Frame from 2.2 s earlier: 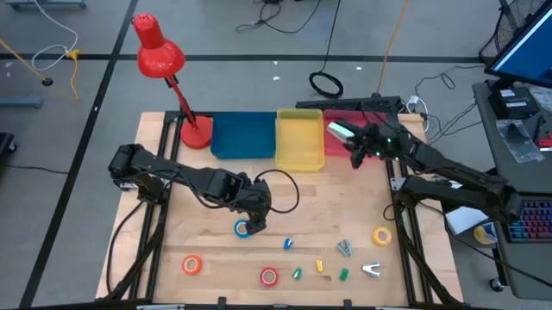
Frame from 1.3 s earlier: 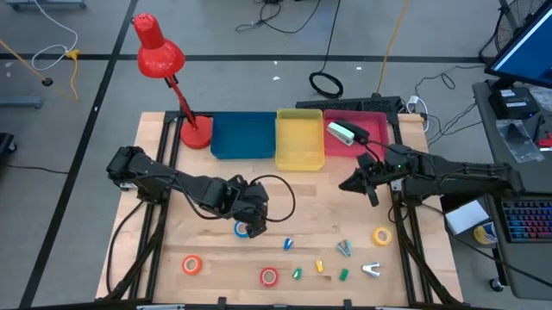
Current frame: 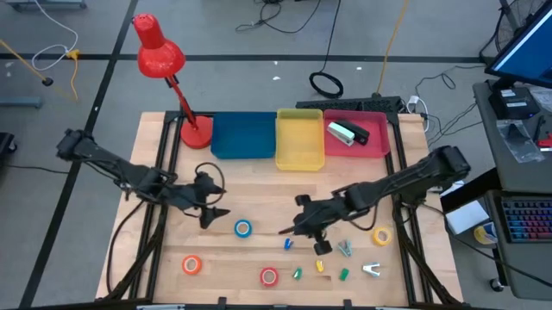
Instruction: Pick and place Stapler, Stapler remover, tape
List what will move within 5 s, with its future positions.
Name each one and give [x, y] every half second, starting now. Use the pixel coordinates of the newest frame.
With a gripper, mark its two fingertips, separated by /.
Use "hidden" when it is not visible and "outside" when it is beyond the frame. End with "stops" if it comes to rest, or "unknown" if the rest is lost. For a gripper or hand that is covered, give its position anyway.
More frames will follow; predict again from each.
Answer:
robot's right gripper: [295, 234]/[295, 234] [290, 238]/[290, 237] [288, 244]/[283, 236] [288, 251]/[279, 240] [291, 251]/[282, 241] [290, 246]/[285, 240] [288, 236]/[286, 234] [325, 165]/[325, 162] [372, 139]/[374, 137] [377, 131]/[380, 129] [373, 134]/[377, 132]

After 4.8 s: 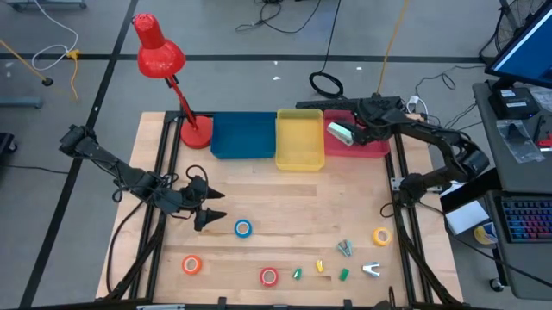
robot's right gripper: [375, 134]/[378, 133] [372, 134]/[378, 132] [368, 137]/[376, 135] [349, 161]/[354, 159] [342, 211]/[346, 210] [349, 255]/[354, 256] [342, 275]/[348, 276] [347, 273]/[353, 274] [345, 274]/[351, 275] [339, 279]/[345, 280] [340, 277]/[345, 278]

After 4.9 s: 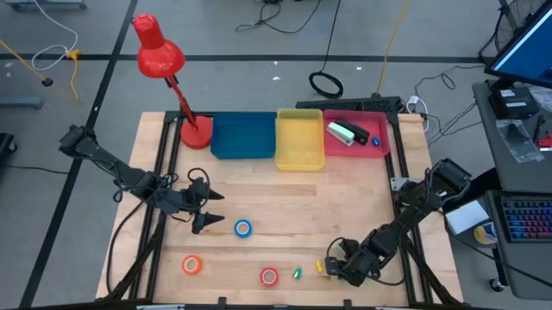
small green stapler: hidden hidden hidden [355, 158] [378, 128] hidden hidden hidden hidden hidden hidden
robot's left gripper: [225, 199]/[226, 218] [225, 198]/[226, 218] [225, 198]/[226, 218] [226, 194]/[228, 214] [225, 184]/[231, 201] [226, 185]/[231, 200] [226, 185]/[231, 200] [226, 185]/[231, 201] [226, 185]/[231, 201] [228, 192]/[230, 209] [228, 200]/[227, 219]
robot's right gripper: [340, 278]/[345, 278] [340, 278]/[344, 279] [322, 249]/[325, 250] [352, 154]/[355, 154] [376, 132]/[380, 132] [372, 128]/[376, 128] [370, 128]/[374, 127] [369, 127]/[374, 127] [366, 129]/[373, 128] [360, 128]/[364, 128] [334, 179]/[334, 179]

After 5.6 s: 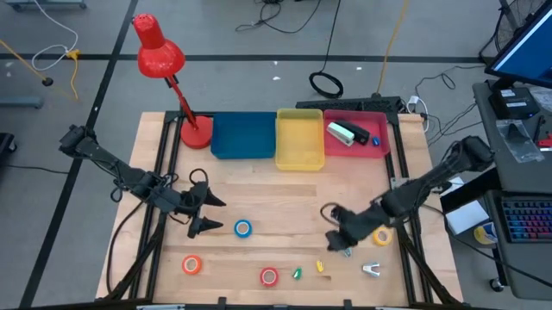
robot's right gripper: [328, 250]/[328, 250] [336, 272]/[337, 272] [320, 264]/[320, 264] [310, 276]/[310, 276] [323, 282]/[323, 282] [316, 293]/[316, 293] [331, 280]/[331, 280] [330, 270]/[330, 270] [327, 262]/[327, 262] [324, 264]/[329, 260] [317, 269]/[326, 262]

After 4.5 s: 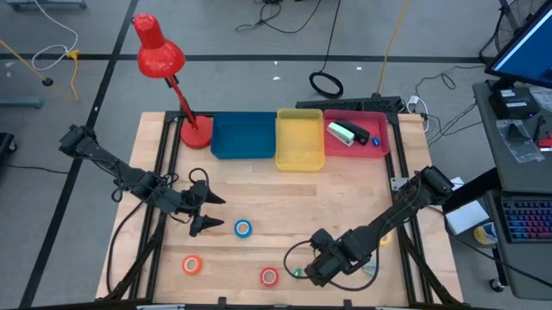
robot's left gripper: [226, 203]/[225, 223] [226, 203]/[225, 223] [226, 203]/[225, 223] [226, 203]/[225, 223] [226, 203]/[225, 223] [226, 202]/[226, 221] [226, 201]/[226, 220] [227, 199]/[227, 219] [226, 199]/[227, 218] [226, 193]/[229, 212] [226, 191]/[230, 209]
robot's right gripper: [324, 264]/[329, 260] [317, 269]/[326, 262] [321, 273]/[330, 267] [317, 271]/[325, 266] [316, 271]/[324, 267] [316, 266]/[324, 262] [320, 260]/[322, 259] [326, 235]/[329, 234] [356, 152]/[359, 151] [372, 132]/[375, 131] [374, 141]/[377, 141]

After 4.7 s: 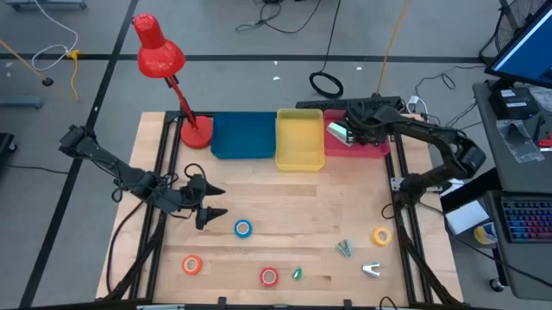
robot's right gripper: [373, 138]/[376, 138] [375, 140]/[377, 140] [372, 141]/[378, 141] [371, 142]/[377, 141] [347, 148]/[352, 147] [304, 209]/[304, 204] [291, 251]/[291, 247] [294, 274]/[293, 274] [296, 279]/[292, 275] [299, 281]/[290, 272] [300, 279]/[291, 270]

